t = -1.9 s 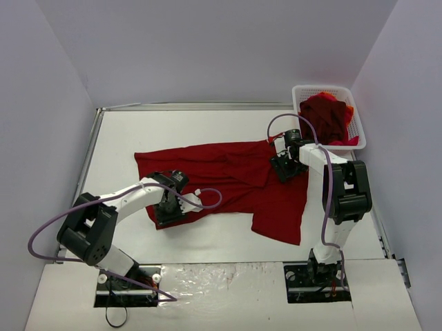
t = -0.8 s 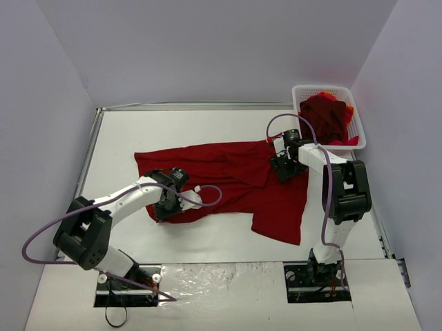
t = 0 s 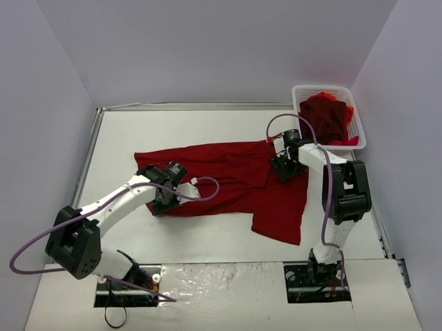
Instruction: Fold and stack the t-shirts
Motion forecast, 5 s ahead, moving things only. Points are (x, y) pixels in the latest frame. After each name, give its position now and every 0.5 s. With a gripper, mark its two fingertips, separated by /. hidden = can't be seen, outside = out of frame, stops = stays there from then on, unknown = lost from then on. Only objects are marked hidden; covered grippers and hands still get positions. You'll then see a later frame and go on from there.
dark red t-shirt: (229, 182) (230, 181) (230, 181) (230, 181) (230, 181) (230, 181) (231, 179) (229, 171) (225, 172) (221, 175) (221, 175)
left gripper: (153, 214)/(157, 214) (150, 204)/(153, 204) (151, 202)/(155, 203) (151, 202)/(155, 202) (151, 202)/(155, 202) (150, 201)/(154, 201) (147, 198)/(151, 199) (142, 194)/(145, 194) (146, 197)/(149, 198) (152, 203)/(159, 202) (151, 205)/(171, 195)
right gripper: (272, 161)/(283, 181) (276, 161)/(289, 182) (291, 167)/(304, 191) (292, 172)/(304, 196) (293, 177)/(303, 201) (296, 184)/(303, 203) (302, 189)/(305, 193) (305, 168)/(308, 172) (303, 166)/(306, 170) (300, 172)/(303, 175) (299, 174)/(302, 177)

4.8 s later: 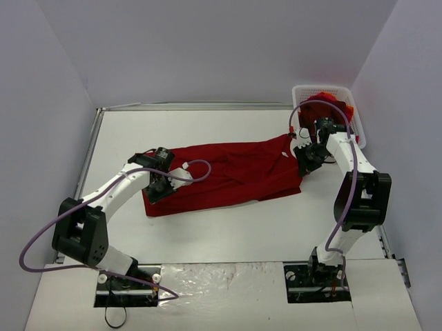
dark red t-shirt: (221, 175) (221, 175) (221, 175) (221, 175) (221, 175) (220, 170) (216, 150) (211, 142) (218, 148) (217, 134) (222, 118)
left gripper: (151, 203)/(171, 194) (152, 208)/(173, 198) (153, 206)/(175, 197) (153, 206)/(173, 197) (153, 205)/(158, 204) (144, 180)/(147, 180) (133, 150)/(136, 151) (124, 138)/(127, 139) (115, 128)/(118, 129) (125, 107)/(128, 107) (120, 107)/(123, 107)
right gripper: (300, 173)/(303, 176) (298, 176)/(301, 179) (297, 179)/(300, 182) (296, 181)/(298, 183) (295, 181)/(298, 184) (296, 173)/(299, 176) (302, 132)/(305, 135) (304, 120)/(307, 123) (317, 99)/(320, 103) (303, 82)/(306, 85) (301, 84)/(304, 88)

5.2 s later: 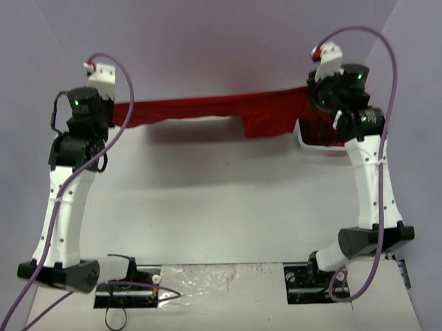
dark red t-shirt: (228, 112) (212, 146) (215, 137) (217, 122) (218, 131) (222, 169) (223, 172) (223, 172) (223, 172) (223, 165) (222, 158)
left gripper: (109, 117)/(113, 117) (110, 136)/(114, 137) (123, 114)/(126, 115) (131, 91)/(135, 92) (124, 132)/(132, 121) (125, 196)/(140, 169) (137, 176)/(141, 176) (156, 179)/(160, 180) (163, 175)/(166, 176) (160, 165)/(164, 165) (159, 153)/(163, 153)
right gripper: (309, 93)/(311, 97) (313, 109)/(316, 112) (303, 91)/(305, 94) (295, 71)/(298, 75) (302, 99)/(305, 114) (300, 148)/(305, 178) (297, 138)/(303, 160) (284, 146)/(288, 165) (275, 147)/(282, 166) (272, 134)/(278, 152) (269, 128)/(274, 147)

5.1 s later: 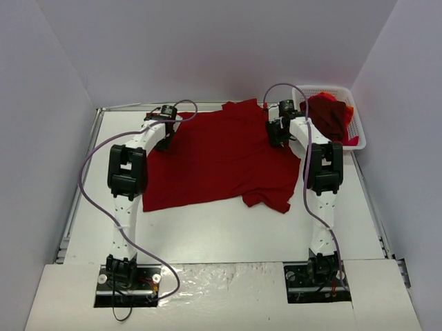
left gripper: (159, 150)/(163, 151) (147, 148)/(151, 148) (144, 173)/(149, 173) (144, 174)/(148, 174) (145, 174)/(149, 174) (146, 174)/(150, 174) stops
right gripper: (268, 127)/(273, 146) (279, 126)/(285, 148) (258, 177)/(272, 197) (245, 191)/(262, 210) (243, 187)/(257, 204) (249, 192)/(256, 200) (253, 194)/(257, 197) (255, 194)/(260, 199) (247, 193)/(264, 211) (251, 199)/(272, 217) (242, 205)/(266, 221)

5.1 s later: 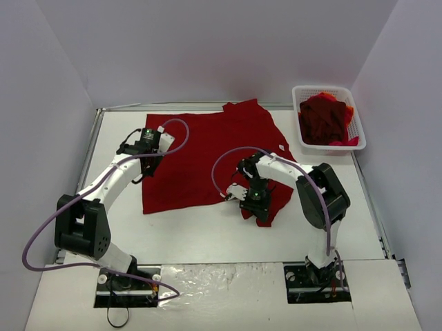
dark red t-shirt: (222, 159) (222, 160) (223, 161) (224, 162) (224, 163) (224, 163) (224, 160) (223, 153) (221, 148) stops
left gripper: (148, 176)/(152, 176) (148, 177)/(152, 177) (150, 178)/(155, 178) (156, 179)/(160, 179) (161, 179)/(165, 180) (165, 180)/(169, 181) (164, 175)/(169, 175) (161, 163)/(165, 164) (159, 153)/(163, 154) (155, 160)/(159, 160) (152, 176)/(156, 177)
right gripper: (241, 206)/(265, 221) (249, 208)/(273, 224) (256, 201)/(278, 217) (258, 181)/(276, 198) (260, 161)/(274, 180) (261, 161)/(275, 180) (261, 157)/(275, 177) (260, 146)/(272, 165) (258, 130)/(269, 149) (257, 130)/(267, 151) (250, 165)/(266, 184)

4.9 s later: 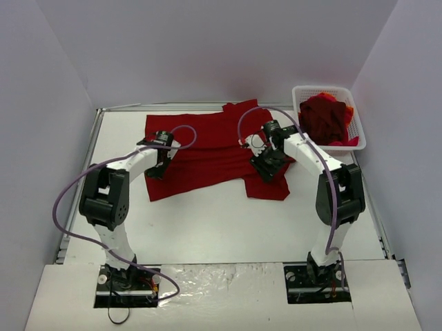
dark red t-shirt: (221, 149) (221, 149) (221, 149) (220, 150) (220, 154) (220, 159) stops
left gripper: (154, 178)/(158, 179) (146, 172)/(150, 172) (142, 168)/(146, 168) (142, 168)/(146, 168) (142, 168)/(146, 168) (142, 168)/(146, 168) (141, 168)/(145, 168) (140, 175)/(144, 175) (141, 194)/(145, 194) (142, 202)/(147, 203) (141, 207)/(145, 208)
right gripper: (252, 161)/(268, 181) (244, 174)/(261, 193) (236, 182)/(255, 200) (235, 188)/(249, 201) (240, 205)/(246, 209) (227, 212)/(240, 221) (226, 194)/(248, 211) (248, 174)/(267, 192) (264, 161)/(279, 181) (266, 163)/(281, 184) (267, 164)/(282, 185)

